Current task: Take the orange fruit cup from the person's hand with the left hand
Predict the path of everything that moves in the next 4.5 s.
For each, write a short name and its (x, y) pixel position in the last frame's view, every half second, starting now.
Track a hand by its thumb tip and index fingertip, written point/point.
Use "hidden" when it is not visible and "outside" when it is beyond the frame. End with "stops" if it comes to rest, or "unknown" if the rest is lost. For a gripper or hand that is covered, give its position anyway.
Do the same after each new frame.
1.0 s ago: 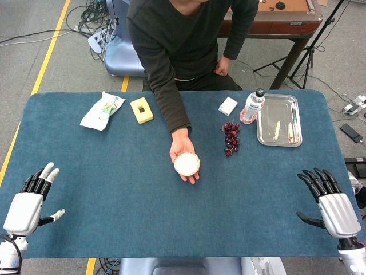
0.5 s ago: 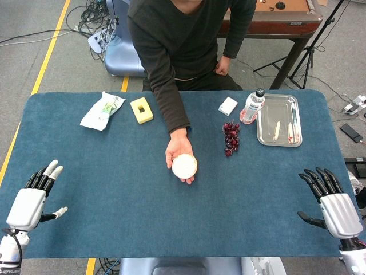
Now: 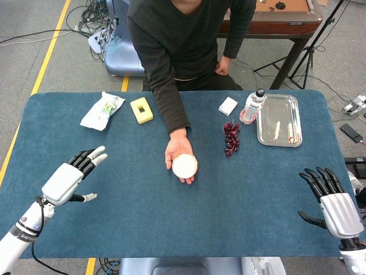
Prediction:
orange fruit cup: (185, 166) (185, 166) (185, 167) (185, 167) (186, 167) (186, 168) (172, 167) (143, 162) (137, 164) (133, 165)
left robot hand: (96, 195)/(106, 155) (131, 189)/(154, 157) (159, 186)/(189, 159) (174, 184)/(204, 160) (179, 181)/(206, 160) (179, 181)/(199, 162) (168, 180)/(183, 160) (141, 175)/(153, 153) (136, 177)/(150, 148) (123, 173)/(133, 138)
right robot hand: (299, 212)/(299, 174) (298, 211)/(299, 173) (298, 209)/(299, 171) (302, 209)/(303, 171) (305, 210)/(307, 171) (307, 211)/(309, 172) (305, 210)/(305, 172) (300, 209)/(300, 171) stops

